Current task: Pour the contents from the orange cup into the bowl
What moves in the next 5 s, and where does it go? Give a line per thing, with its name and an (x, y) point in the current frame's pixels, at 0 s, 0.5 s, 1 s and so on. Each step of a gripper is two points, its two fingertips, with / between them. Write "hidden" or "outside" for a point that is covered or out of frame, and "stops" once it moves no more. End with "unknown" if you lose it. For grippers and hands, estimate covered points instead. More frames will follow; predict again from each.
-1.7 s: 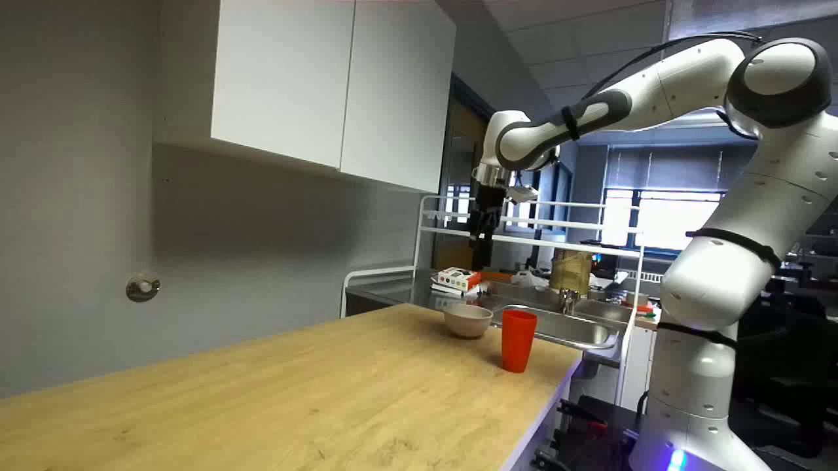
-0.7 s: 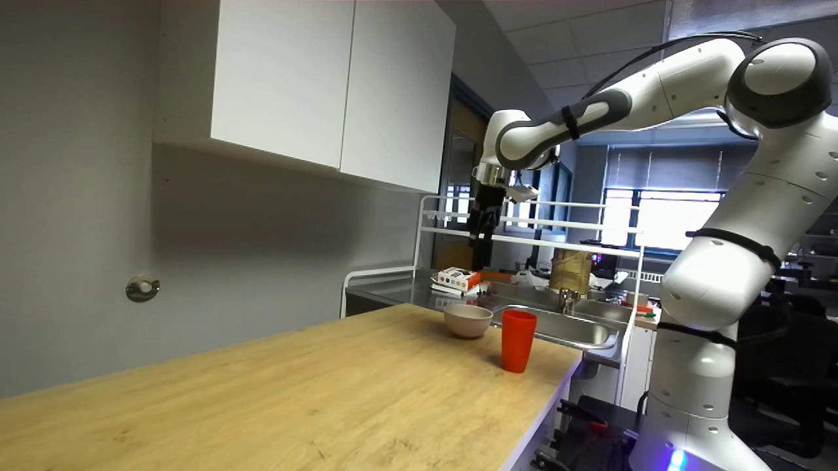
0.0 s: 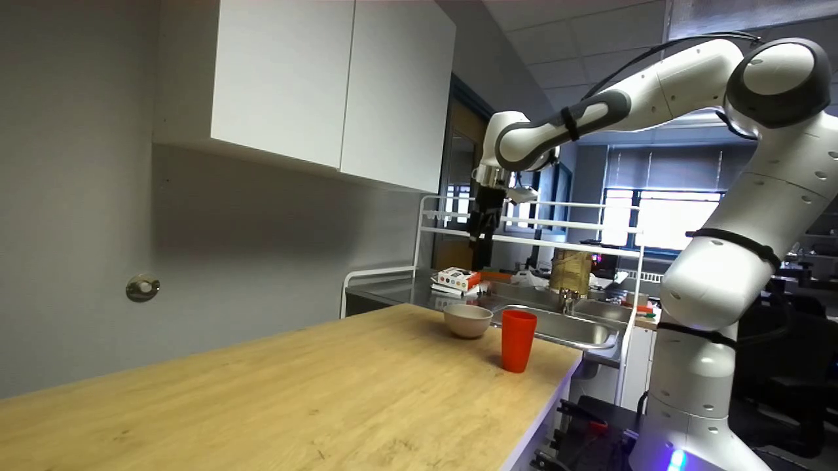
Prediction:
orange cup: (517, 340) (517, 340) (517, 340) (517, 340) (517, 340) (517, 340) (517, 340) (517, 340) (511, 338) (506, 336) (497, 325)
gripper: (486, 242)/(473, 248) (490, 252)/(477, 258) (499, 266)/(487, 274) (508, 282)/(495, 288) (514, 290)/(502, 295) (518, 300)/(506, 302) (512, 308)/(500, 309) (509, 314)/(496, 313) (508, 320)/(500, 318) (503, 314)/(502, 314) (496, 305)/(495, 305)

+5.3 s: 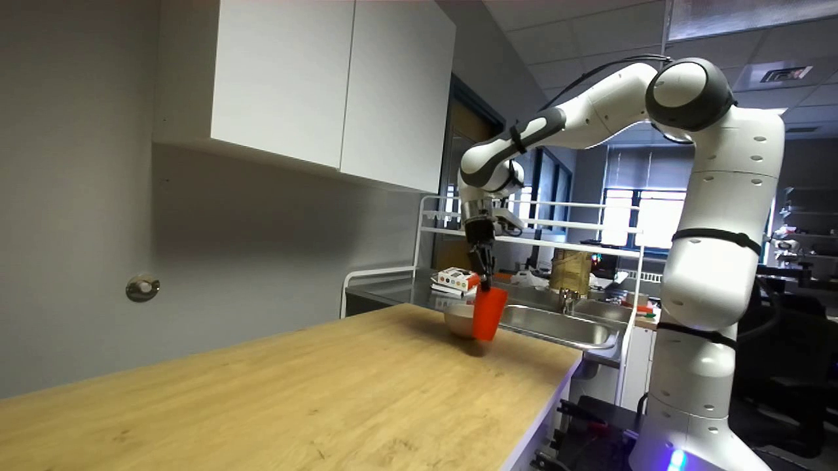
orange cup: (488, 313) (462, 280) (439, 279) (446, 285) (442, 278) (442, 280) (442, 283) (443, 280) (439, 277) (434, 279) (436, 272)
gripper: (488, 291)/(487, 291) (466, 258)/(465, 258) (447, 260)/(447, 260) (457, 269)/(457, 269) (455, 264)/(455, 264) (452, 268)/(452, 268) (457, 273)/(457, 272) (460, 270)/(460, 269) (457, 268)/(457, 267) stops

